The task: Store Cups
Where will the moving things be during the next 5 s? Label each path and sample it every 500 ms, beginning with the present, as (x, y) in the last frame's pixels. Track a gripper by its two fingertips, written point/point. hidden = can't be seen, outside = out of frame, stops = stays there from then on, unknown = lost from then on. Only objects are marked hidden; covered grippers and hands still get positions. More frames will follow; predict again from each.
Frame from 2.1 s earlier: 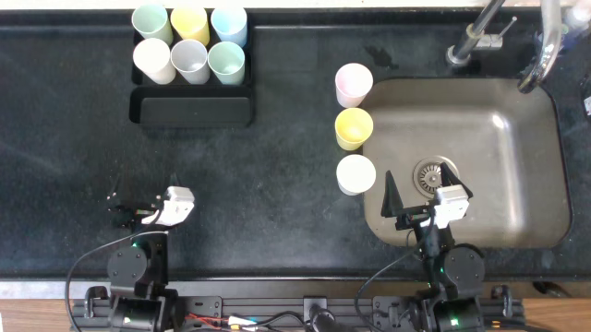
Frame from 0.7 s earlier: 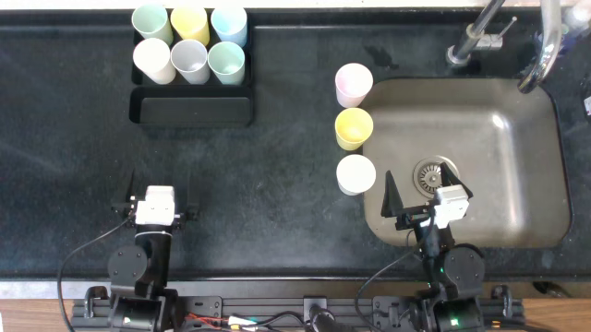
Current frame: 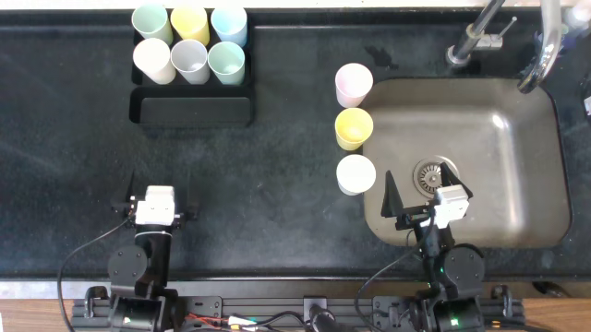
pink cup: (354, 85) (354, 85) (354, 85) (354, 85) (354, 85) (354, 85) (354, 85) (354, 85) (348, 87) (313, 55) (179, 19)
robot's left gripper: (133, 169)/(185, 173) (133, 169)/(185, 173) (133, 169)/(185, 173) (134, 166)/(187, 170) (117, 100)/(177, 104) (236, 12)/(290, 25) (303, 47)/(352, 48) (314, 77)/(359, 74) (332, 89)/(334, 88) (309, 56)/(310, 56) (147, 26)/(148, 25)

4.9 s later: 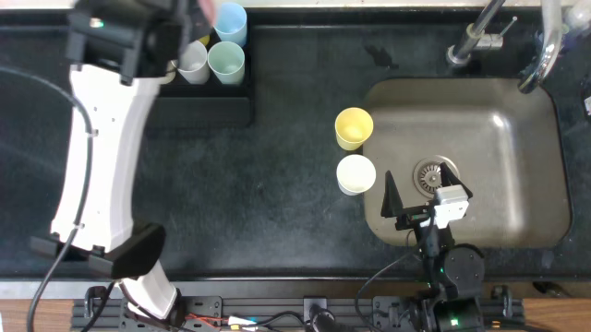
pink cup: (193, 11) (122, 49) (139, 89) (146, 102) (148, 102) (151, 102) (146, 99) stops
robot's left gripper: (166, 20)/(167, 20) (103, 60)/(104, 59) (123, 96)/(124, 96) (129, 104)/(130, 104) (137, 102)/(138, 101) (135, 105)/(136, 105) (129, 101)/(133, 101) (124, 102)/(138, 100) (95, 76)/(133, 68) (266, 64)/(311, 59) (329, 120)/(370, 118)

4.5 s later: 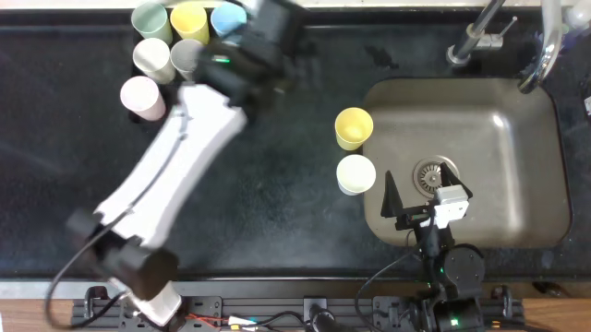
yellow cup: (354, 128) (356, 127) (359, 126) (341, 117) (238, 77) (189, 77) (180, 92) (183, 89) (186, 101) stops
robot's left gripper: (266, 64)/(311, 59) (329, 120)/(370, 118) (328, 136)/(360, 134) (338, 121)/(339, 121) (217, 67)/(218, 66) (182, 98)/(182, 96) (179, 109)/(179, 108) (185, 103)/(185, 102) (186, 116)/(186, 115) (184, 118)/(184, 117) (185, 121)/(185, 115)

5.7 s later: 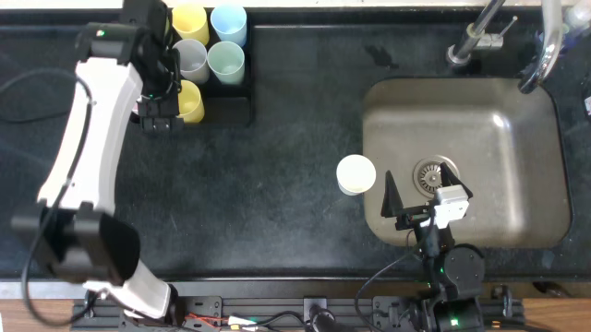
robot's left gripper: (174, 124)/(170, 77) (242, 90)/(273, 48) (270, 32)/(323, 31) outside (106, 52)/(175, 68) (128, 150)/(183, 157) (148, 164)/(196, 171) (156, 168)/(202, 175) stops
robot's right gripper: (393, 173)/(443, 165) (393, 173)/(443, 165) (392, 173)/(443, 165) (393, 173)/(443, 165) (393, 173)/(443, 165) (392, 173)/(443, 165) (393, 173)/(443, 165) (392, 173)/(443, 165) (392, 173)/(443, 165) (392, 173)/(443, 165) (399, 155)/(455, 147)

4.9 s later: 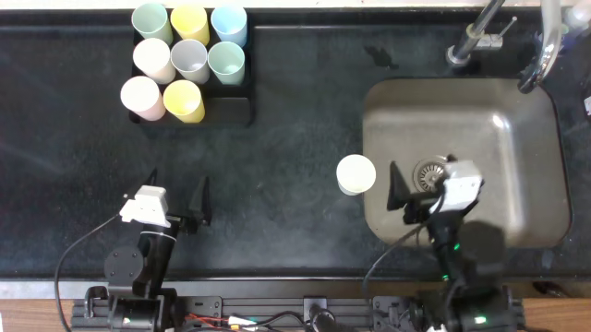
white cup: (356, 174) (356, 174) (356, 174) (356, 174) (356, 174) (356, 174) (355, 173) (308, 138) (247, 91) (227, 101) (237, 105)
robot's right gripper: (397, 163)/(451, 156) (388, 164)/(443, 155) (374, 182)/(423, 179) (371, 182)/(414, 176) (370, 172)/(409, 163) (370, 182)/(395, 175) (377, 177)/(378, 176) (348, 107)/(349, 107) (268, 72)/(269, 72) (248, 103)/(248, 103) (256, 107)/(257, 107)

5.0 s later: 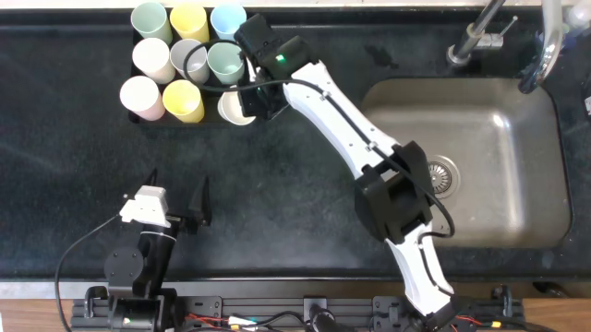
white cup: (237, 105) (229, 101) (231, 102) (228, 100) (221, 98) stops
robot's right gripper: (256, 107)/(257, 107) (249, 103)/(249, 103) (248, 105)/(255, 103) (242, 95)/(258, 92) (274, 59)/(315, 49) (360, 68)/(417, 53) (403, 120)/(461, 113) (396, 163)/(448, 156) (397, 171)/(448, 164) (401, 170)/(453, 166) (401, 170)/(453, 166)

